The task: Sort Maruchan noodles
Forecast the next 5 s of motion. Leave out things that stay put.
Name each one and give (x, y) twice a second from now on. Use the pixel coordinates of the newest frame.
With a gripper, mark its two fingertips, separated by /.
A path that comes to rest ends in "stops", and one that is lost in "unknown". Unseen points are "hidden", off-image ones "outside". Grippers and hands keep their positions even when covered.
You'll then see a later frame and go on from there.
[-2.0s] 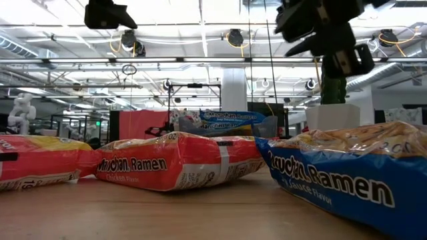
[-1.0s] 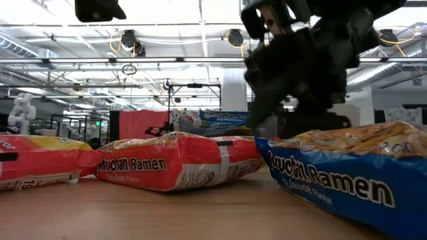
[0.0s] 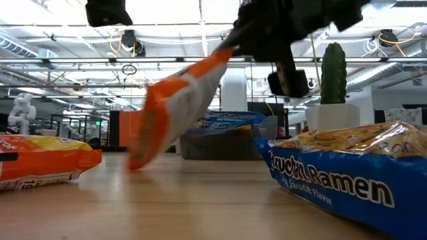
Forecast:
orange chicken ramen packet: (177, 109) (207, 54) (244, 75) (272, 150) (274, 152) (274, 152) (277, 147) (258, 147) (274, 131) (290, 115) (286, 105)
robot's left gripper: (133, 25)/outside (160, 22)/outside (190, 12)/outside (197, 52)/(205, 25) (199, 45)/(209, 7) (194, 32)/outside (183, 36)/outside (182, 41)/outside (186, 97)/(208, 65) (224, 90)/(251, 51) (263, 48)/(283, 0)
robot's right gripper: (214, 59)/(214, 59) outside outside (274, 13)/(274, 14) (314, 77)/(320, 93) (330, 127)/(343, 144) (330, 149)/(337, 163) (312, 150)/(312, 151) (313, 133)/(313, 133) (310, 74)/(310, 74) (300, 50)/(300, 50)

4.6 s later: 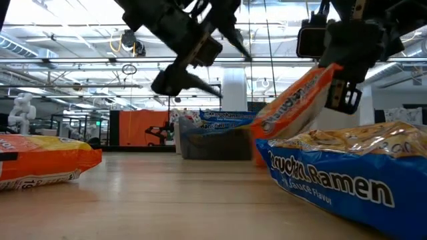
orange chicken ramen packet: (294, 112) (284, 104) (274, 95) (265, 87) (226, 61) (187, 36) (133, 15) hidden hidden hidden hidden
robot's left gripper: (224, 95)/(252, 58) (259, 48)/(280, 5) (243, 72)/(262, 57) (252, 93)/(270, 85) (256, 80)/(264, 75) (194, 44)/(191, 41) (88, 4)/outside outside outside outside outside
robot's right gripper: (314, 69)/(314, 69) (295, 50)/(295, 50) (278, 47)/(278, 47) (264, 43)/(264, 43) (262, 37)/(262, 37) (256, 15)/(256, 25) (255, 27)/(256, 37) (255, 28)/(256, 38) (256, 33)/(257, 43) (256, 34)/(257, 44) (256, 37)/(258, 47)

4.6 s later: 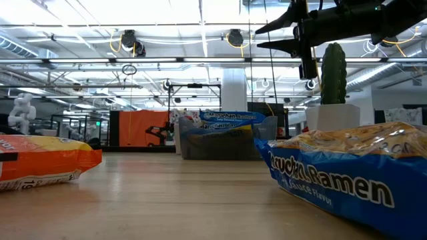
robot's left gripper: outside outside outside outside outside outside outside outside outside (67, 14)/(60, 5) (75, 20)/(70, 11)
robot's right gripper: (256, 34)/(257, 44) (256, 39)/(258, 49) (256, 38)/(258, 49) (262, 42)/(264, 54) (276, 49)/(278, 61) (279, 49)/(281, 61) (271, 50)/(272, 60) (254, 21)/(257, 32) outside outside outside/(323, 26)

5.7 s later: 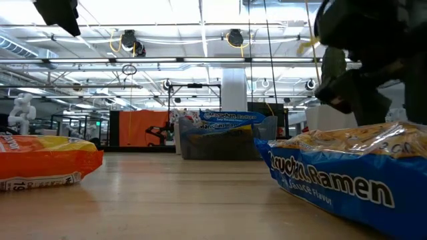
blue soy sauce ramen packet: (355, 175) (355, 175) (349, 169) (344, 163) (321, 137) (274, 81) (247, 46) (234, 25) (224, 19) (221, 38) (218, 56)
robot's left gripper: (79, 35)/(77, 28) (98, 26)/(97, 15) (102, 30)/(103, 19) (108, 39)/(109, 30) (140, 33)/(144, 19) (174, 48)/(189, 20) (171, 61)/(186, 39) (163, 55)/(174, 32) (148, 45)/(155, 23) (139, 28)/(144, 5) (140, 22)/outside
robot's right gripper: (397, 115)/(359, 131) (420, 149)/(369, 159) (404, 176)/(351, 183) (367, 169)/(365, 170) (311, 75)/(311, 75) (272, 32)/(272, 32) (250, 23)/(250, 23) (238, 1)/(238, 1) outside outside (228, 19)/(228, 19)

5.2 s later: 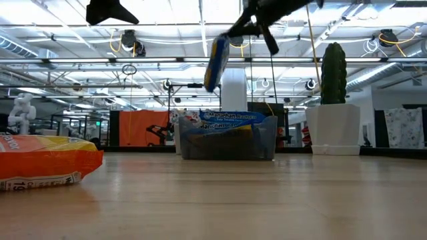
orange chicken ramen packet: (39, 162) (39, 162) (39, 162) (39, 162) (39, 162) (39, 162) (39, 162) (39, 162) (39, 162) (43, 161) (57, 150)
blue soy sauce ramen packet: (217, 63) (224, 89) (211, 96) (213, 101) (223, 104) (226, 111) stops
robot's left gripper: (139, 23)/outside (139, 25)/(148, 1) (139, 24)/outside (136, 27)/(137, 5) (138, 30)/(140, 12) (136, 42)/(141, 25) (82, 96)/(100, 78) (65, 126)/(95, 112) (68, 157)/(101, 146) (62, 174)/(85, 169) (71, 163)/(72, 163)
robot's right gripper: (227, 34)/(227, 34) (234, 63)/(234, 63) (216, 73)/(216, 73) (216, 78)/(216, 78) (238, 78)/(240, 80) (252, 61)/(260, 74) (281, 48)/(285, 60) (284, 45)/(286, 56) (282, 50)/(284, 60) (281, 55)/(284, 64) (276, 52)/(280, 62)

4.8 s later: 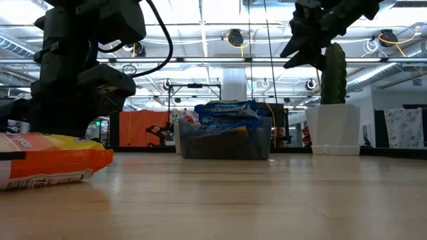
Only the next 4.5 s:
orange chicken ramen packet: (48, 161) (70, 134) (98, 108) (131, 87) (149, 78) (157, 76) (164, 69) (171, 62) (173, 56) (173, 52)
robot's left gripper: (67, 172)/(73, 171) (94, 120)/(94, 120) (125, 77)/(125, 77) (152, 53)/(152, 53) (164, 44)/(164, 44) (171, 48)/(171, 48) (177, 37)/(177, 37) (180, 29)/(180, 29) (182, 25)/(182, 25) (184, 20)/(184, 20)
robot's right gripper: (280, 56)/(284, 65) (272, 47)/(276, 58) (258, 20)/(262, 33) outside/(213, 12) (185, 16)/(201, 34) (187, 46)/(201, 63) (182, 48)/(194, 63) (182, 52)/(195, 65) (181, 54)/(191, 64) (181, 54)/(186, 60)

